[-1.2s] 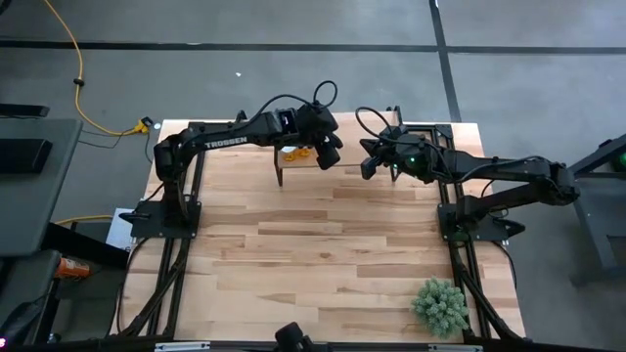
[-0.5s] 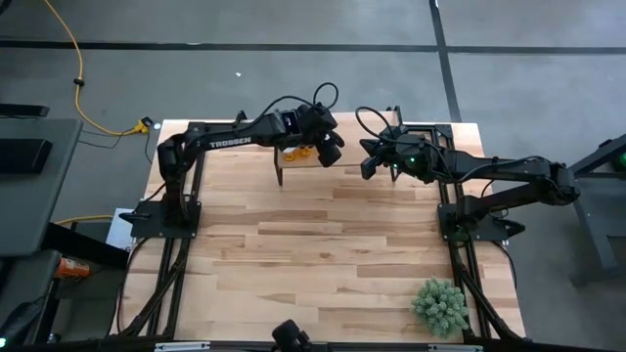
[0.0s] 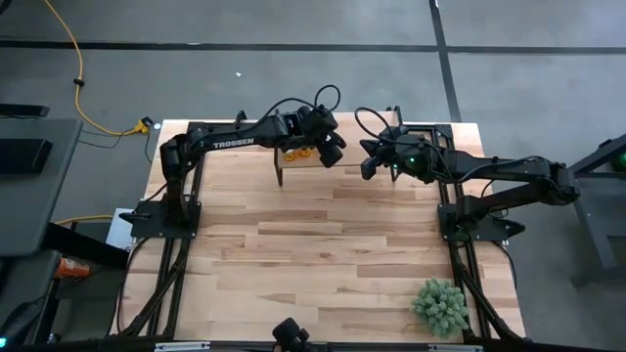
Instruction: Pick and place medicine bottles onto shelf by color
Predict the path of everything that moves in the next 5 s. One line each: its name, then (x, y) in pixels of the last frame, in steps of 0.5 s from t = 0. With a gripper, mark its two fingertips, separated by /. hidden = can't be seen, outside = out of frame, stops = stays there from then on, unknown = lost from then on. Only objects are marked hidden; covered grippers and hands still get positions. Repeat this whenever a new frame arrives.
robot's left gripper: (326, 130)/(333, 141) (323, 127)/(334, 140) (329, 117)/(341, 132) (328, 129)/(335, 143) (284, 163)/(284, 164) (248, 172)/(248, 172) (245, 179)/(245, 179) (236, 190)/(236, 190) (233, 197)/(233, 197) (239, 202)/(239, 202) (247, 205)/(247, 205)
robot's right gripper: (360, 142)/(360, 142) (360, 142)/(360, 142) (360, 142)/(360, 142) (358, 149)/(358, 149) (350, 164)/(350, 164) (343, 168)/(343, 168) (342, 167)/(342, 167) (342, 166)/(342, 166) (343, 167)/(343, 167) (343, 169)/(343, 169) (344, 176)/(344, 176)

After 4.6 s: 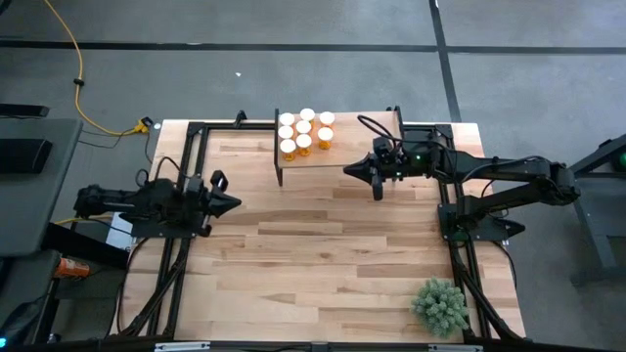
robot's right gripper: (343, 170)/(343, 170) (344, 178)/(344, 178) (386, 187)/(386, 187) (403, 204)/(403, 204) (406, 212)/(406, 212) (396, 219)/(396, 219) stops

